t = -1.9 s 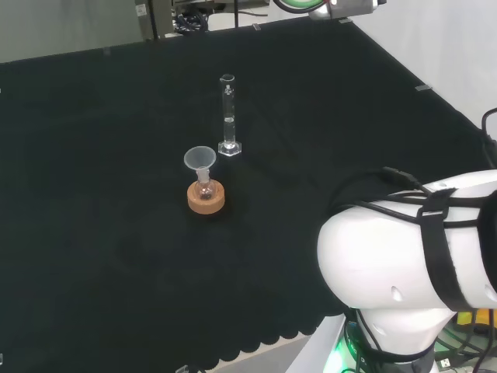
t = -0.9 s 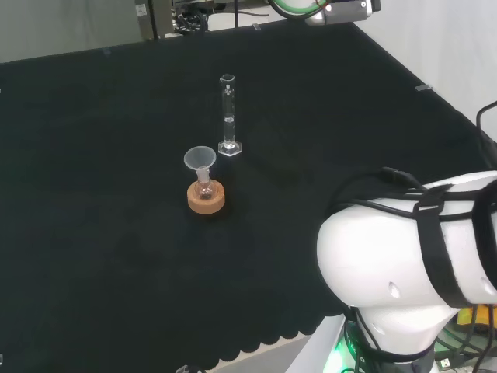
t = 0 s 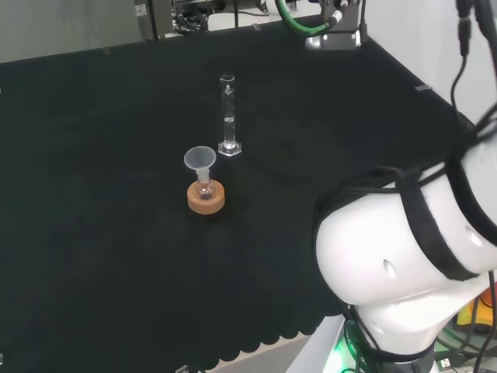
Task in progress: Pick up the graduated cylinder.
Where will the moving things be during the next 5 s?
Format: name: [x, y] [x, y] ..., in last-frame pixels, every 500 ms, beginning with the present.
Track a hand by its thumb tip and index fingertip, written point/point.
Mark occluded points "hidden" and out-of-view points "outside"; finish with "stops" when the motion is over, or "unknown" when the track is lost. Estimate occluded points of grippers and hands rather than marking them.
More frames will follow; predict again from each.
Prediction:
white and black robot hand: outside [252, 39]/[262, 16] [251, 49]/[262, 27] [246, 64]/[259, 41] [244, 82]/[256, 56] [243, 101]/[253, 71] [240, 114]/[247, 83] [234, 119]/[238, 87] [230, 120]/[232, 88] [229, 120]/[231, 89] [229, 121]/[229, 92]

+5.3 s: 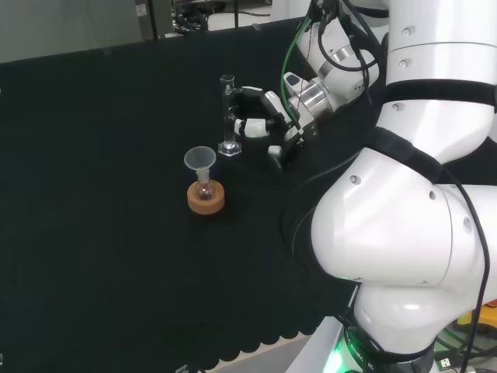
glass graduated cylinder: [229, 117] [229, 117] [229, 117] [229, 117] [229, 116] [229, 116] [230, 116] [231, 114] [235, 110] [239, 105] [247, 103]
white and black robot hand: [228, 121]/[228, 93] [224, 124]/[221, 96] [223, 123]/[221, 96] [224, 122]/[221, 97] [223, 121]/[221, 99] [223, 121]/[221, 101] [222, 119]/[221, 103] [221, 117]/[223, 104] [225, 113]/[226, 100] [228, 109]/[229, 96] [236, 108]/[235, 93]

